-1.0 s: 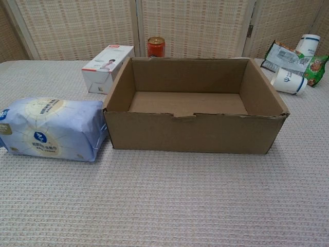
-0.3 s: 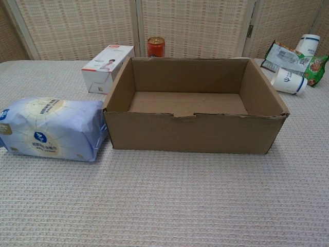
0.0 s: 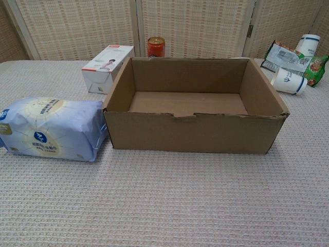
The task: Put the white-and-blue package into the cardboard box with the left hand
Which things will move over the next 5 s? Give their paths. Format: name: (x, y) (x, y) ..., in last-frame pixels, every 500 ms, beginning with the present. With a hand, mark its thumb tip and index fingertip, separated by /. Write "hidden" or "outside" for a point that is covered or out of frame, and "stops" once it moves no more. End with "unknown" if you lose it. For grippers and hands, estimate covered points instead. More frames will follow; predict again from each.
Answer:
white-and-blue soft package: (52, 129) (52, 129) (52, 129) (52, 129) (52, 129) (52, 127) (30, 114) (17, 69) (61, 27) (137, 36) (186, 53)
left robot hand: outside (0, 121)/(19, 66) (23, 129)/(51, 73) (35, 134)/(61, 84) (48, 143)/(75, 96) (53, 140)/(78, 102) (25, 125)/(52, 90) (13, 80)/(37, 43) (64, 39)/(82, 6) (140, 50)/(155, 7) (186, 68)/(199, 17)

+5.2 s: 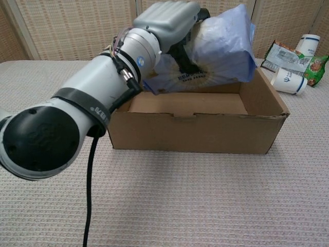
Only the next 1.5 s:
white-and-blue soft package: (199, 55) (205, 102) stops
left robot hand: (199, 70)/(210, 20) (189, 74)/(206, 13) (123, 23)/(144, 0) (20, 38)/(44, 0)

